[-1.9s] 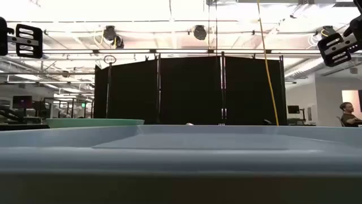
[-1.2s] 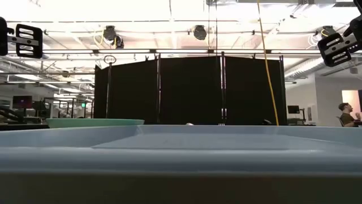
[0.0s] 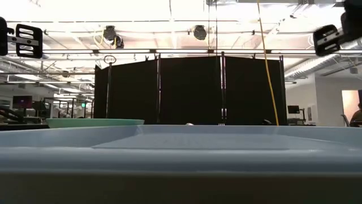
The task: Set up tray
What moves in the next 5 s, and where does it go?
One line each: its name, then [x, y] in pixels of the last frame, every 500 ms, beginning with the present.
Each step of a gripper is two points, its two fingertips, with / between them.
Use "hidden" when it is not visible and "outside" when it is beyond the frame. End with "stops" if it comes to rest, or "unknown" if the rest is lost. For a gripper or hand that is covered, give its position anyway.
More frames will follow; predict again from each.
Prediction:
left gripper: outside outside outside outside outside [73, 23]/[71, 25] [76, 30]/[75, 32] [78, 32]/[76, 34] [78, 35]/[76, 37] [78, 38]/[76, 40] [78, 40]/[76, 41]
right gripper: outside outside outside outside [293, 18]/[295, 20] [281, 23]/[283, 25] [266, 46]/[268, 49] [264, 57]/[265, 59] [251, 68]/[253, 67] [241, 75]/[243, 73] [247, 66]/[242, 66]

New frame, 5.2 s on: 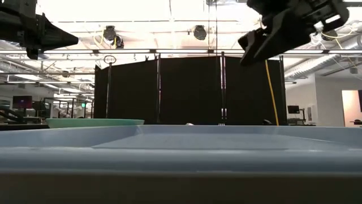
left gripper: [78, 40]/[76, 41] [78, 40]/[76, 41] [78, 41]/[76, 42] [79, 40]/[78, 41] [83, 39]/[82, 40] [86, 41]/[84, 42] [87, 43]/[85, 45] stops
right gripper: [249, 62]/[241, 63] [304, 52]/[281, 62] outside outside outside outside outside outside outside outside outside

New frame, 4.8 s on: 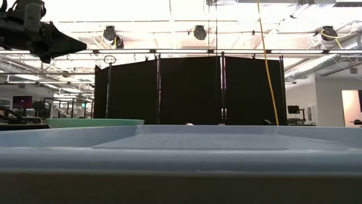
pink cup: hidden hidden hidden hidden hidden hidden hidden hidden [355, 83] [356, 75] [359, 49]
left gripper: [87, 46]/[85, 47] [87, 46]/[85, 47] [87, 46]/[85, 47] [87, 48]/[85, 49] [86, 49]/[85, 50] [86, 51]/[84, 52] [86, 52]/[84, 53] [86, 53]/[84, 54] stops

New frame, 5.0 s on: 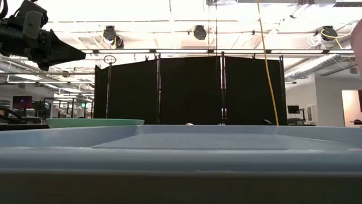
pink cup: [359, 49] hidden hidden [360, 34] hidden hidden hidden hidden hidden hidden hidden
left gripper: [85, 56]/[84, 57] [85, 56]/[84, 57] [85, 58]/[83, 59] [85, 60]/[83, 61] [85, 60]/[83, 61] [85, 60]/[83, 61] [86, 54]/[84, 55] [87, 59]/[85, 60] [99, 72]/[98, 74] [102, 100]/[105, 98] [101, 114]/[105, 110]
right gripper: outside outside outside outside outside outside outside [245, 15]/[247, 17] [247, 5]/[249, 7] [252, 7]/[254, 9] [253, 10]/[255, 12]

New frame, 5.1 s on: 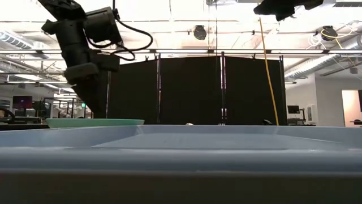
teal plate: [95, 125] [95, 125] [96, 125] [97, 124] [106, 120] [126, 101] [145, 85] [166, 83] [188, 97] [210, 104] [230, 97]
left gripper: [101, 116]/[105, 112] [99, 120]/[104, 116] [98, 125]/[103, 120] [98, 128]/[102, 123] [105, 122]/[108, 117] [121, 98]/[123, 93] [136, 77]/[137, 72] [146, 71]/[147, 68] [154, 93]/[156, 89] [170, 102]/[173, 98] [181, 91]/[184, 87]

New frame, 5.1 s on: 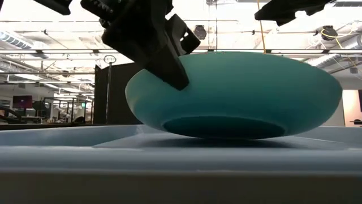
teal plate: [234, 95] [238, 95] [239, 92] [236, 120] [235, 127] [232, 127] [221, 127] [221, 127] [226, 127] [237, 127] [242, 127]
left gripper: [183, 88]/[186, 84] [183, 88]/[187, 84] [180, 83]/[188, 83] [173, 81]/[187, 91] [160, 89]/[173, 96] [133, 109]/[139, 108] [124, 117]/[129, 114] [114, 119]/[119, 117] [110, 117]/[114, 114] [114, 107]/[118, 104] [114, 84]/[117, 82]

